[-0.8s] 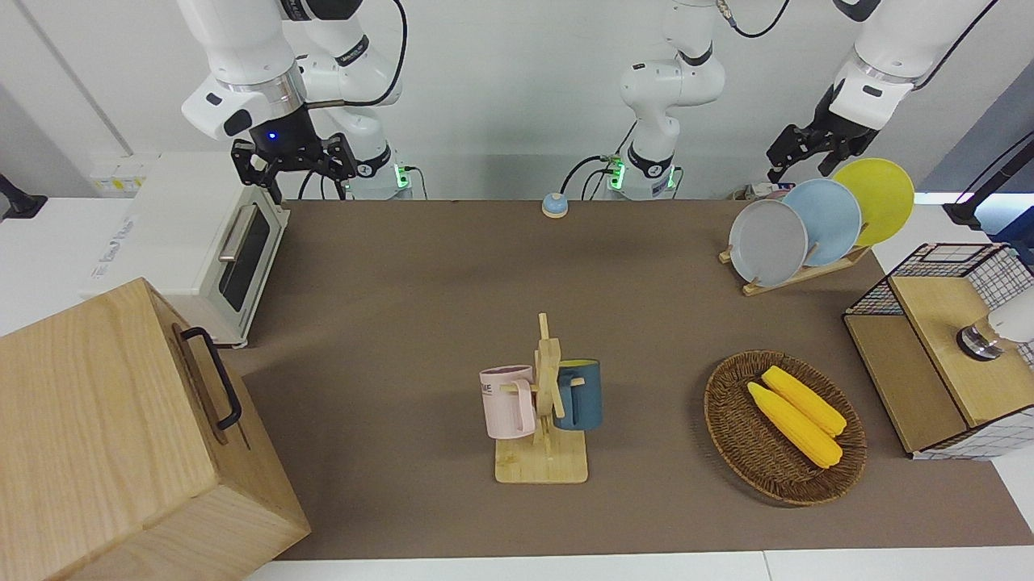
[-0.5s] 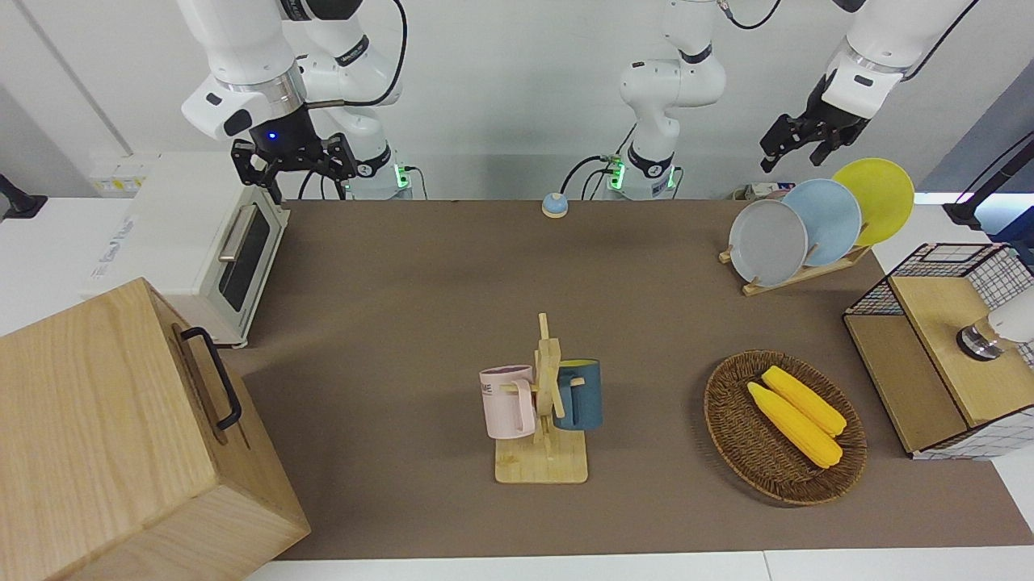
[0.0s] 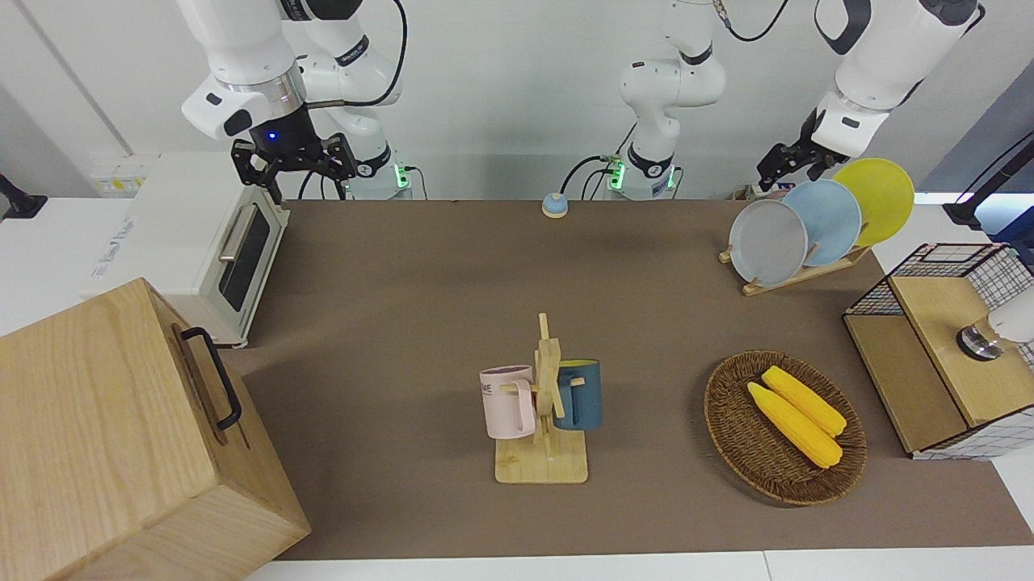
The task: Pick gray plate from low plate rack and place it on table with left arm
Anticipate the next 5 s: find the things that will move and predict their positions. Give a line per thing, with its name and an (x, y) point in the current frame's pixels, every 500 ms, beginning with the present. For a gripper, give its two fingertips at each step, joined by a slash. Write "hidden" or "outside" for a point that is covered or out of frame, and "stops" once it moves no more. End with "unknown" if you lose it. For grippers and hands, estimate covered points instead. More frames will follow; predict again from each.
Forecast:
gray plate: (769, 242) (769, 242) (769, 242) (769, 242) (770, 242) (772, 241) (764, 229) (739, 229) (699, 258) (677, 275) (669, 281)
right gripper: (764, 189)/(811, 179) (769, 204)/(816, 193) (770, 220)/(798, 211) (776, 229)/(788, 221) (788, 224)/(794, 217) (791, 222)/(797, 215) (791, 210)/(792, 202) (774, 211)/(770, 202) (733, 240)/(730, 233) (704, 252)/(706, 250) (716, 242)/(735, 240)

